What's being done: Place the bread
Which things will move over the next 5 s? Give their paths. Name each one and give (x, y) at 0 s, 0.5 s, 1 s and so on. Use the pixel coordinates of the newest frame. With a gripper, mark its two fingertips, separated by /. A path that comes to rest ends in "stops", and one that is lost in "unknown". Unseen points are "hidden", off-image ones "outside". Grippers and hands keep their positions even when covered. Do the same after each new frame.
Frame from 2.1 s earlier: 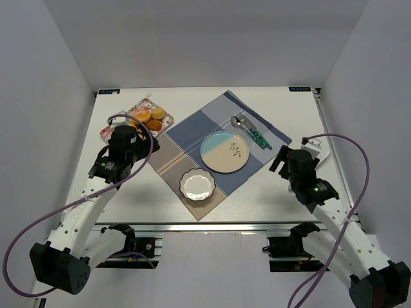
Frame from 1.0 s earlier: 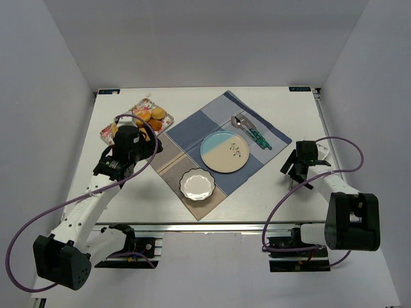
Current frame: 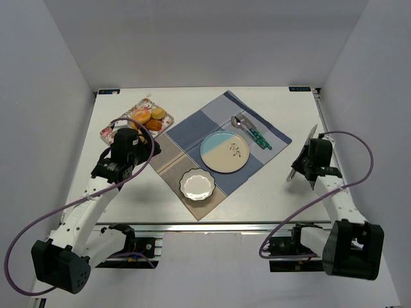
metal tongs: (304, 153) (228, 132) (176, 139) (165, 140) (161, 140) (158, 139) (158, 139) (164, 132) (215, 149) (239, 155) (221, 149)
small round bun: (143, 135) (143, 135) (143, 135) (143, 135) (143, 135) (143, 135) (143, 134) (147, 126) (202, 140) (228, 146) (229, 146)
long bread roll: (128, 137) (128, 137) (128, 137) (128, 137) (128, 137) (128, 137) (129, 136) (137, 137) (141, 138) stops
robot's left gripper: (139, 154)/(158, 145) (137, 160)/(156, 150) (126, 161)/(146, 150) (126, 163)/(145, 151) (126, 163)/(145, 151) (125, 163)/(145, 151) (125, 163)/(145, 151) (126, 163)/(145, 151) (135, 164)/(154, 153) (139, 162)/(157, 152) (133, 167)/(151, 156)
robot's right gripper: (295, 163)/(298, 165) (231, 145)/(234, 144) (179, 149)/(185, 145) (174, 150)/(180, 146) (167, 145)/(175, 140) (164, 147)/(173, 142) (163, 147)/(168, 144) (174, 140)/(178, 138) (235, 157)/(240, 156) (241, 168)/(251, 167) (233, 155)/(244, 153)

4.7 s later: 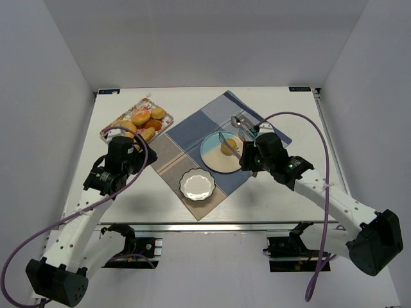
metal tongs: (238, 151) (200, 148) (168, 145) (158, 142) (155, 142) (155, 146) (150, 148) (151, 144) (179, 142) (226, 155) (233, 159)
long bread roll: (143, 138) (143, 138) (143, 138) (143, 138) (144, 138) (143, 138) (139, 137) (139, 134) (163, 133) (210, 143) (220, 149)
robot's left gripper: (136, 164)/(154, 153) (129, 170)/(148, 158) (119, 176)/(139, 163) (118, 177)/(137, 164) (118, 177)/(137, 164) (118, 177)/(137, 164) (118, 177)/(137, 164) (117, 177)/(137, 164) (124, 170)/(142, 157) (137, 160)/(155, 148) (139, 158)/(156, 147)
robot's right gripper: (240, 161)/(252, 160) (212, 154)/(222, 152) (166, 153)/(177, 152) (159, 150)/(169, 150) (156, 153)/(165, 154) (155, 157)/(163, 157) (150, 155)/(158, 156) (152, 156)/(157, 156) (182, 143)/(187, 143) (236, 169)/(241, 168) (235, 171)/(244, 171)

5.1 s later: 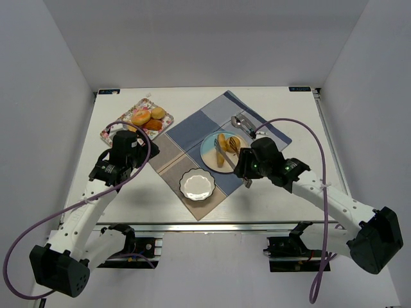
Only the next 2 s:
metal tongs: (234, 160) (250, 153) (304, 148) (305, 162) (302, 167)
robot's right gripper: (235, 171)/(244, 171) (244, 161)/(253, 162) (300, 156)/(307, 160) (292, 172)/(304, 180) (291, 158)/(309, 170)

